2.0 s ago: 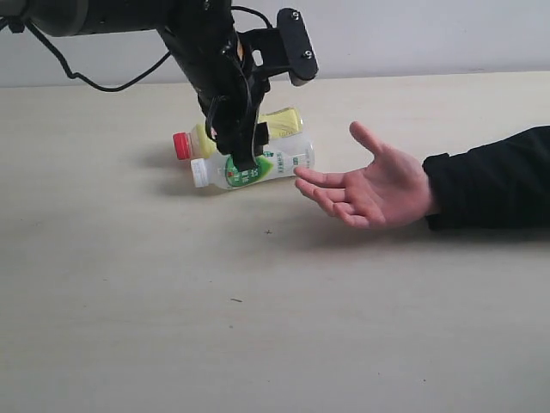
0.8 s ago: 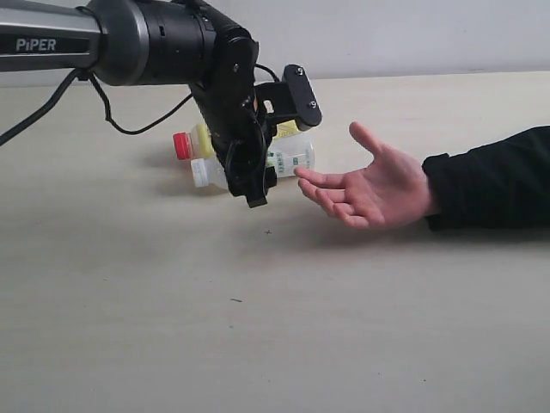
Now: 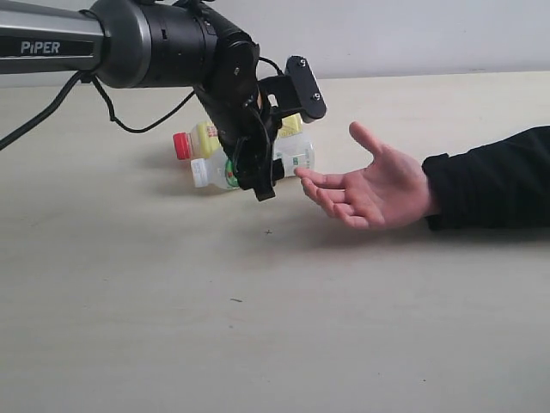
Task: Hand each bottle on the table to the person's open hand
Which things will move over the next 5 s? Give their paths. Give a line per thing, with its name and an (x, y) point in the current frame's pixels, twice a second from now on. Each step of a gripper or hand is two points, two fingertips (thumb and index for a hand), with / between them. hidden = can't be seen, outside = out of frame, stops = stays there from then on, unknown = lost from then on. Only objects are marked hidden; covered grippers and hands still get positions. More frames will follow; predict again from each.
white bottle with green label: (256, 163) (257, 165) (260, 168) (262, 171) (268, 138) (239, 108) (273, 162) (311, 193) (357, 190) (402, 188) (398, 186)
robot's left gripper: (254, 138)/(269, 186) (250, 139)/(262, 187) (254, 151)/(264, 197) (252, 156)/(266, 195) (256, 127)/(275, 168) (215, 102)/(258, 135) (242, 144)/(299, 167) (278, 200)/(343, 216) (342, 171)/(410, 158) (362, 193)/(417, 166) (367, 199)/(417, 175)

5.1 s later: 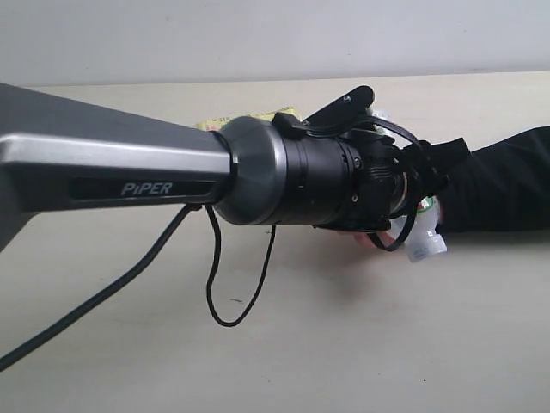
white bottle with green label: (399, 186) (401, 189) (396, 190) (391, 191) (384, 189) (370, 191) (414, 109) hidden hidden hidden hidden
person's hand: (357, 131)/(299, 179) (359, 136)/(300, 185) (360, 139)/(300, 186) (361, 141)/(301, 188) (362, 144)/(301, 188) (364, 146)/(302, 188) (422, 65)/(347, 125) outside outside outside outside
robot's left gripper: (372, 201)/(423, 177) (374, 206)/(425, 183) (372, 208)/(444, 179) (371, 208)/(445, 182) (361, 165)/(446, 141) (371, 31)/(414, 24) (251, 74)/(252, 74) (46, 109)/(47, 110) outside (28, 118)/(29, 119) (25, 115)/(26, 116)

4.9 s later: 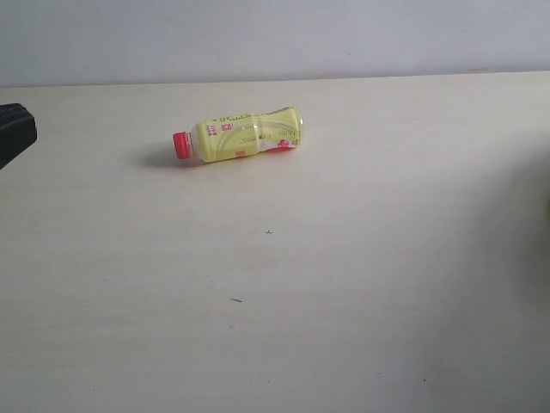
person's hand: outside outside outside outside outside (377, 73)/(334, 91) (362, 85)/(302, 120) (348, 108)/(288, 146) (342, 116)/(288, 152) (343, 116)/(292, 151) (343, 117)/(297, 150)
robot's left gripper: (27, 117)/(28, 117) (25, 114)/(26, 115) (25, 114)/(26, 115) (25, 114)/(26, 115) (25, 114)/(26, 115) (25, 114)/(26, 115) (25, 114)/(26, 115) outside (110, 86)/(111, 87) (195, 99)/(195, 99) (234, 99)/(234, 99)

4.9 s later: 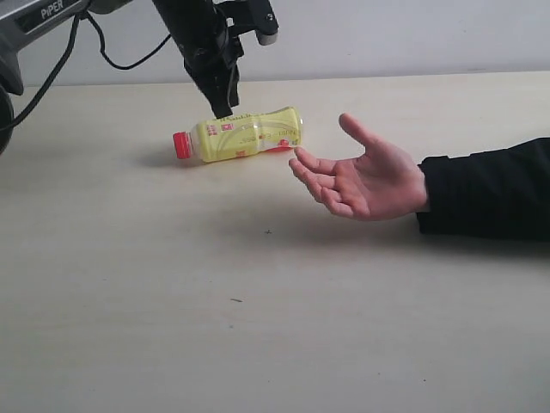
yellow bottle with red cap: (242, 136) (242, 136) (242, 136) (242, 137) (231, 118) (227, 72) (267, 68) (329, 127) (374, 130) (380, 138) (370, 160)
person's hand: (343, 117)/(297, 150) (342, 118)/(297, 150) (341, 118)/(297, 150) (340, 118)/(298, 149) (339, 119)/(301, 146) (339, 124)/(300, 146) (340, 124)/(295, 150) (341, 124)/(289, 154) (344, 124)/(294, 155) (350, 124)/(298, 160) (357, 128)/(305, 171)
robot's left gripper: (231, 103)/(231, 103) (229, 83)/(240, 117) (223, 100)/(231, 145) (230, 104)/(237, 150) (228, 124)/(233, 158) (193, 50)/(227, 77) (247, 73)/(293, 86) (291, 129)/(351, 132) (355, 142)/(414, 120) (368, 162)/(427, 144) (342, 174)/(394, 154)

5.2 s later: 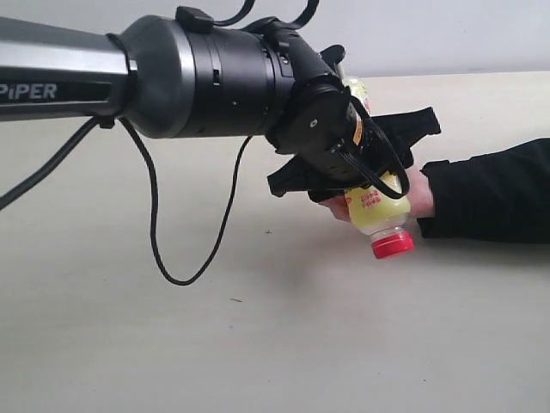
yellow bottle with red cap: (368, 169) (365, 169) (361, 172) (357, 169) (373, 140) (410, 102) hidden hidden hidden hidden hidden
person's hand: (361, 131)/(309, 176) (366, 131)/(310, 179) (370, 130)/(305, 177) (372, 123)/(297, 163) (385, 88)/(316, 122) (415, 52)/(364, 71) outside outside outside outside outside
robot's left gripper: (344, 189)/(395, 169) (344, 187)/(393, 167) (336, 188)/(402, 165) (320, 156)/(385, 137) (276, 97)/(277, 97) (163, 79)/(164, 79) (22, 228)/(22, 229) (25, 269)/(25, 270) (24, 268)/(24, 269) outside outside

